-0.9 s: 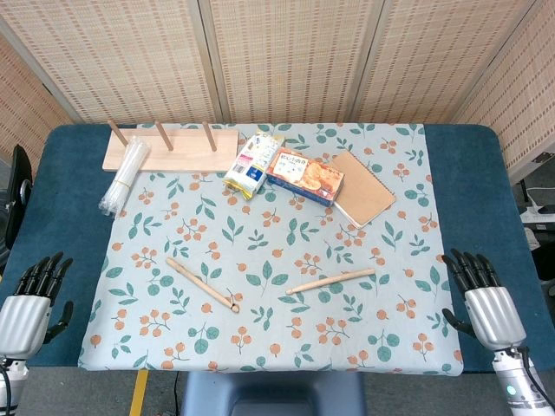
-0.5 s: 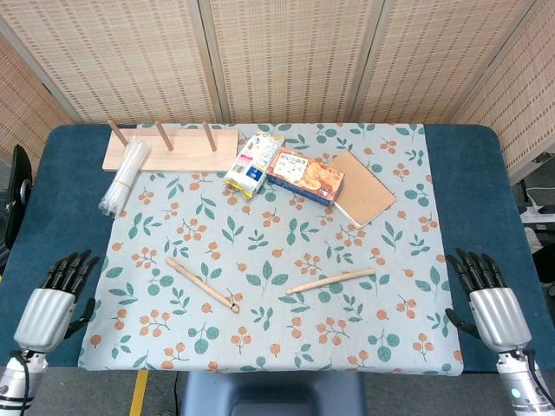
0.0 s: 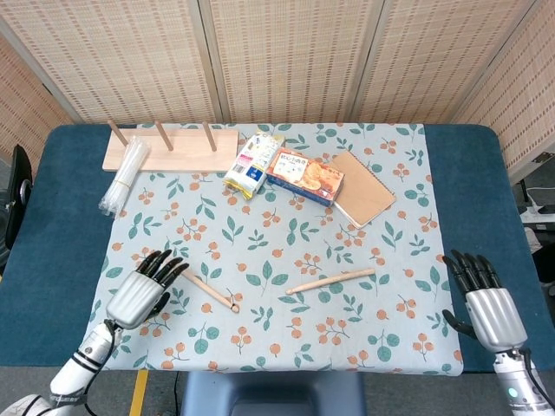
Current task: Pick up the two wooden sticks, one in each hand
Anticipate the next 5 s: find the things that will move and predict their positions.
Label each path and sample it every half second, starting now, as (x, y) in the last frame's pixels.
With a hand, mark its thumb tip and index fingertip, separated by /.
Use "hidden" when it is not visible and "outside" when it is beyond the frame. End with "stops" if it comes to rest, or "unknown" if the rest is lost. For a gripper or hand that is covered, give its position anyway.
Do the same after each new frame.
wooden stick with dark mark: (202, 285) (202, 285) (202, 285) (199, 289) (197, 291) (198, 284) (198, 283) (195, 279) (185, 271) (181, 270) (180, 270)
left robot hand: (168, 294)/(188, 264) (197, 293)/(214, 273) (193, 293)/(208, 275) (189, 293)/(204, 275) (189, 292)/(203, 277) (187, 291)/(200, 278) (187, 292)/(199, 279) (181, 288)/(195, 274) (172, 282)/(184, 266) (168, 281)/(180, 264) (168, 281)/(179, 264)
right robot hand: (443, 310)/(443, 257) (441, 313)/(440, 259) (439, 315)/(437, 262) (437, 317)/(435, 263) (438, 317)/(436, 263) (439, 318)/(437, 263) (438, 319)/(436, 265) (418, 316)/(410, 266) (369, 301)/(355, 270) (354, 289)/(342, 266) (351, 284)/(341, 265)

